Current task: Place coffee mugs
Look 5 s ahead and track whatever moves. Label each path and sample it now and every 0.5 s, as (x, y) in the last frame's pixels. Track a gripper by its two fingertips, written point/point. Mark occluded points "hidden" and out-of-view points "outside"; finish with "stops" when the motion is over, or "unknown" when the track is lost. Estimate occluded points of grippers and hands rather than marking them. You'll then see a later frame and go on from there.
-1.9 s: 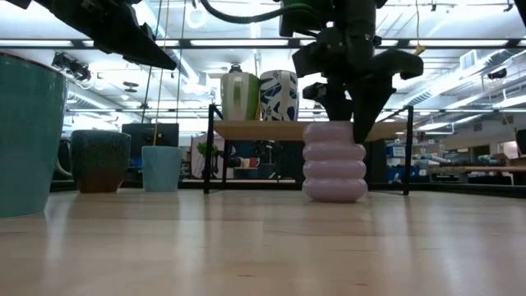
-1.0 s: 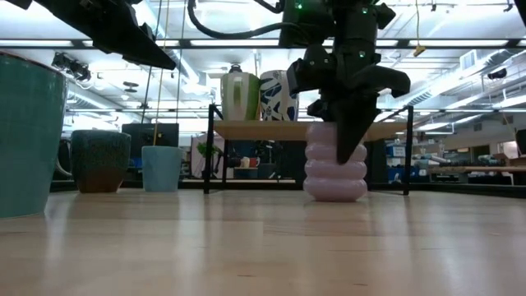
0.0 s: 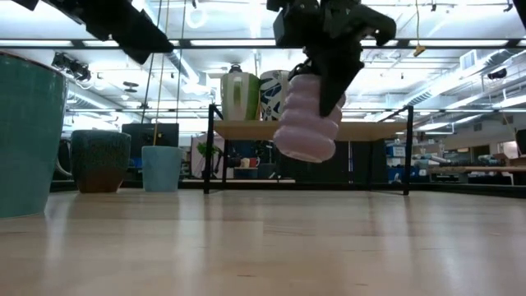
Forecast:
pink ribbed mug: (311, 118) (330, 89) (342, 73) (341, 79) (336, 91) (330, 103) (328, 102) (330, 104) stops
robot's left gripper: (172, 49)/(165, 41) (177, 49)/(172, 43) (178, 49)/(172, 43) (178, 49)/(172, 43) (181, 49)/(175, 48) (183, 45)/(178, 42) stops
robot's right gripper: (325, 112)/(322, 114) (351, 71)/(346, 74) (364, 62)/(360, 64) (355, 75)/(353, 76) (340, 88)/(338, 88) (334, 104)/(333, 104) (330, 102)/(329, 103) (332, 105)/(331, 106) (333, 107)/(331, 108) (330, 106)/(326, 107) (328, 94)/(324, 95)

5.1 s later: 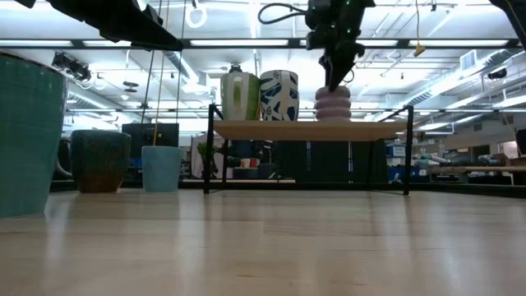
pink ribbed mug: (333, 106) (333, 106) (333, 106) (333, 106) (331, 106) (326, 106) (320, 106) stops
robot's left gripper: (183, 46)/(177, 43) (182, 47)/(176, 44) (182, 48)/(176, 45) (181, 49)/(175, 46) (180, 51)/(175, 48) (180, 51)/(175, 48) (180, 51)/(175, 48) (181, 51)/(175, 49) (175, 63)/(171, 59) (145, 63)/(139, 52) (104, 36)/(95, 21)
robot's right gripper: (330, 91)/(326, 92) (337, 76)/(335, 76) (357, 78)/(356, 79) (362, 106)/(361, 108) (357, 120)/(356, 122) (347, 122)/(345, 123) (337, 120)/(334, 120) (352, 117)/(351, 117) (342, 82)/(344, 85) (320, 69)/(320, 76) (298, 16)/(296, 31)

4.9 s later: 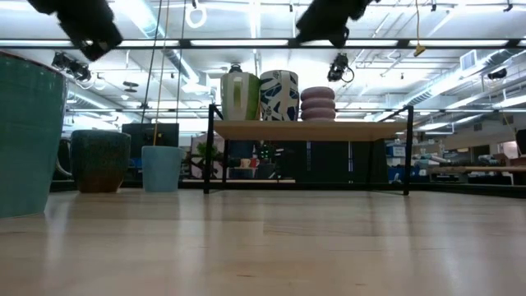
tall teal mug: (7, 134) (7, 134) (7, 134) (7, 134) (7, 134) (7, 134) (54, 136) (159, 135) (224, 133) (252, 135) (273, 138)
robot's left gripper: (120, 37)/(110, 23) outside outside outside outside outside (20, 104)/(17, 103) (130, 106)/(127, 105) (200, 111)/(196, 111) (226, 112)/(222, 113) (249, 121)/(246, 122)
robot's right gripper: (298, 29)/(298, 42) outside/(278, 9) (251, 10)/(254, 24) (254, 18)/(256, 29) (255, 19)/(256, 30) (258, 25)/(260, 35) (288, 17)/(287, 27) (334, 29)/(331, 38) (331, 44)/(330, 51) (333, 87)/(334, 93) (338, 80)/(336, 87)

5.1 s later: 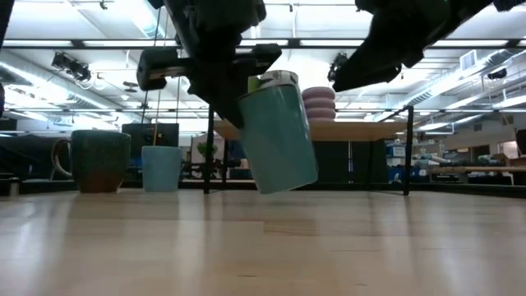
tall teal mug: (278, 138) (272, 145) (270, 148) (268, 153) (268, 153) (268, 153) (271, 153) (274, 154) (278, 154) (290, 149) (315, 123)
robot's left gripper: (247, 124)/(244, 125) (246, 130)/(243, 131) (249, 129)/(245, 130) (259, 122)/(248, 125) (256, 90)/(244, 93) (218, 80)/(208, 81) (176, 56)/(164, 51) (153, 53)/(139, 45) (148, 49)/(135, 39) (150, 42)/(137, 31) (150, 42)/(137, 30)
robot's right gripper: (335, 81)/(334, 89) (311, 112)/(317, 116) (304, 87)/(309, 98) (309, 89)/(313, 99) (302, 53)/(304, 67) (293, 50)/(295, 63) (256, 84)/(260, 87) (255, 112)/(257, 113) (273, 134)/(272, 134) (290, 133)/(289, 133) (313, 110)/(311, 110)

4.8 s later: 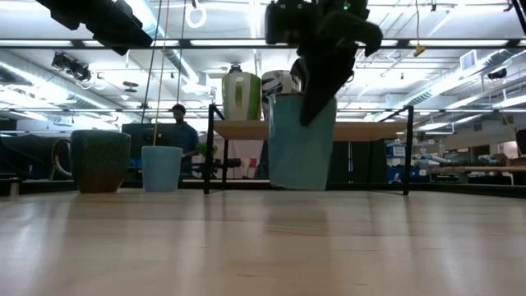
tall teal mug: (302, 141) (334, 96) (362, 60) (368, 64) (369, 71) (365, 83) (365, 96) (359, 103) stops
robot's left gripper: (150, 42)/(137, 31) (150, 42)/(137, 30) (153, 39)/(140, 28) (160, 44)/(149, 34) (160, 44)/(149, 35) (160, 44)/(149, 35) (168, 50)/(159, 43) (175, 55)/(167, 49) stops
robot's right gripper: (304, 122)/(303, 123) (339, 83)/(336, 84) (377, 37)/(374, 39) (374, 42)/(372, 44) (377, 59)/(376, 60) (370, 72)/(368, 72) (366, 84)/(365, 85) (361, 95)/(360, 96) (361, 98)/(359, 98) (363, 98)/(361, 99) (356, 86)/(355, 88)

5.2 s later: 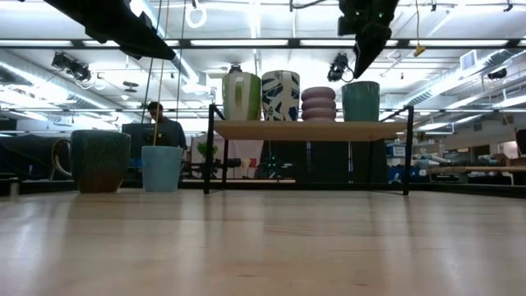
light blue mug: (162, 169) (162, 169) (162, 169) (162, 169) (162, 169) (162, 169) (160, 169) (158, 162) (157, 127) (164, 82) (175, 43)
robot's left gripper: (174, 55)/(166, 49) (168, 62)/(163, 52) (147, 97)/(149, 94) (155, 123)/(157, 125) (165, 137)/(166, 139) (164, 144)/(165, 145) (159, 162)/(160, 163) (160, 163)/(160, 163) (167, 118)/(167, 118) (146, 72)/(144, 70) (158, 18)/(155, 16)
robot's right gripper: (356, 77)/(354, 79) (352, 58)/(351, 60) (344, 25)/(345, 28) outside/(340, 4) outside outside outside outside/(348, 1) outside (353, 2)/(350, 13) (337, 48)/(335, 56)

